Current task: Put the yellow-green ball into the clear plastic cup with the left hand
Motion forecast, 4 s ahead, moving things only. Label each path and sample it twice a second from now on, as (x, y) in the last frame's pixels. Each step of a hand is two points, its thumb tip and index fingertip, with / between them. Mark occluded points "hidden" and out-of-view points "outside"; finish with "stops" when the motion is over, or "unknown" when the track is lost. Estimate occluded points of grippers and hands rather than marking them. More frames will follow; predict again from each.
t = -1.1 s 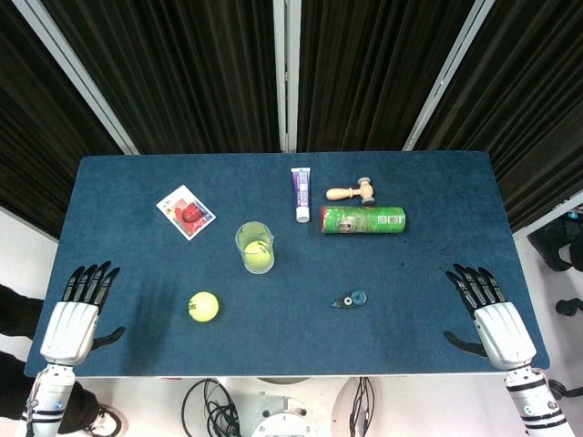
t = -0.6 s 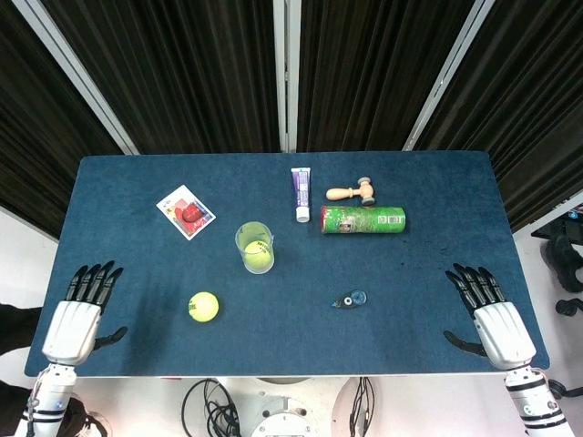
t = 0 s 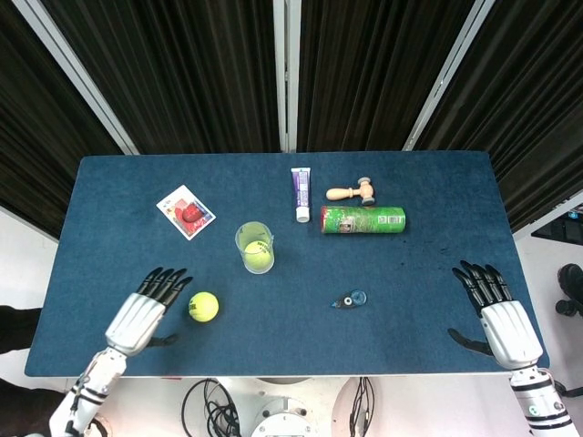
yellow-green tennis ball: (203, 307) (203, 307) (201, 306) (199, 269) (226, 236) (254, 233) (254, 241) (255, 245) (255, 246)
left robot hand: (176, 338)/(192, 278) (202, 332)/(220, 283) (201, 326)/(216, 287) (204, 286)/(212, 250) (234, 253)/(241, 216) (258, 247)/(271, 206) (245, 251)/(264, 203) (190, 272)/(204, 219) (128, 300)/(132, 245)
right robot hand: (449, 330)/(453, 269) (453, 326)/(459, 267) (455, 325)/(460, 266) (453, 326)/(459, 266) (455, 324)/(461, 265) (457, 322)/(464, 264) (457, 321)/(465, 263) (456, 320)/(462, 264) (455, 319)/(459, 263)

